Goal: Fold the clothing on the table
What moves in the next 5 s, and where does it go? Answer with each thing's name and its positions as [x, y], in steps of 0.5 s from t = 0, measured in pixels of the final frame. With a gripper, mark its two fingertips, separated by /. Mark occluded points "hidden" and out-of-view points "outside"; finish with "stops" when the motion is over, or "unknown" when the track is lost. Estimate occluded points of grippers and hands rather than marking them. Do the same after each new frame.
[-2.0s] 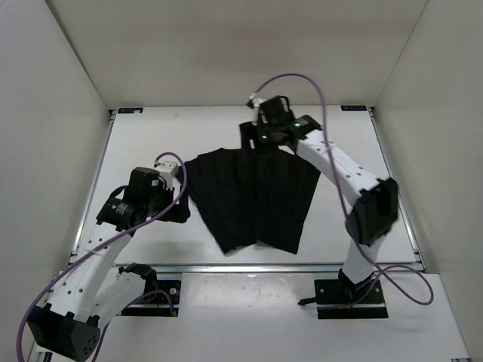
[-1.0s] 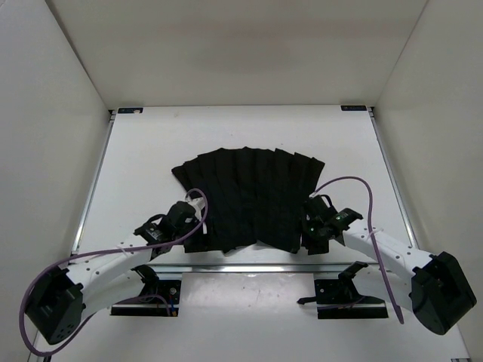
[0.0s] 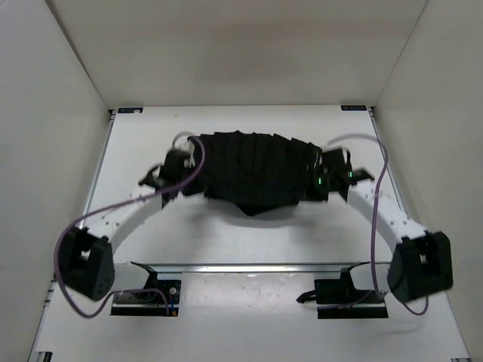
black pleated skirt: [255, 170] [234, 144] [242, 194] [246, 203] [246, 200] [232, 188] stops
robot's left gripper: [208, 187]/[208, 187] [193, 170]/[193, 170] [199, 238]/[199, 238] [198, 236]/[198, 236] [195, 208]/[195, 208] [185, 185]/[195, 177] [194, 171]/[207, 168] [196, 169]/[212, 170] [202, 170]/[218, 173] [206, 169]/[219, 172] [210, 172]/[216, 173]
robot's right gripper: [297, 199]/[297, 199] [297, 160]/[297, 160] [298, 231]/[298, 231] [307, 242]/[307, 242] [303, 209]/[303, 209] [285, 156]/[293, 159] [287, 153]/[289, 153] [278, 165]/[282, 164] [280, 165]/[284, 163] [277, 169]/[284, 167] [271, 171]/[273, 170]

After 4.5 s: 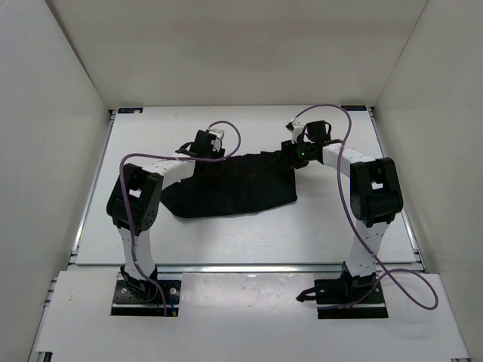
black pleated skirt: [232, 187] [232, 185] [231, 183] [235, 175] [240, 166] [245, 149] [248, 116] [248, 152] [244, 207] [246, 213] [248, 203]
robot's left gripper: [206, 168]/[219, 171] [208, 171]/[217, 174] [210, 170]/[210, 170] [187, 123]/[188, 123] [187, 118]/[189, 118] [183, 115]/[184, 115] [176, 60]/[177, 60] [197, 170]/[198, 170] [188, 214]/[189, 213] [187, 198]/[188, 197] [194, 176]/[195, 175]
robot's right gripper: [278, 168]/[284, 166] [272, 171]/[274, 170] [275, 161]/[275, 161] [303, 133]/[303, 133] [312, 131]/[312, 131] [315, 124]/[315, 124] [306, 72]/[306, 72] [285, 177]/[285, 177] [303, 215]/[303, 215] [304, 201]/[304, 201] [300, 179]/[300, 179]

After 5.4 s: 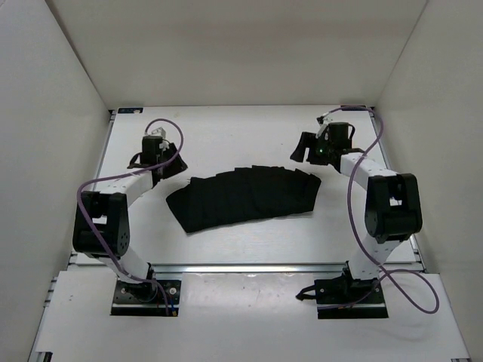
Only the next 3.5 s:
black pleated skirt: [242, 197] [242, 197] [242, 197] [242, 197] [250, 195] [265, 184] [252, 185] [245, 184]
robot's left gripper: [176, 169]/[187, 164] [179, 189]/[194, 184] [179, 229]/[193, 221] [179, 236]/[192, 227] [190, 228]/[190, 227] [223, 201]/[223, 201] [221, 201]/[221, 201] [212, 207]/[220, 202]
robot's right gripper: [292, 157]/[306, 158] [315, 166]/[333, 173] [301, 200]/[315, 210] [303, 204]/[303, 204] [313, 201]/[313, 201] [313, 166]/[313, 166] [236, 180]/[236, 180] [220, 190]/[231, 189]

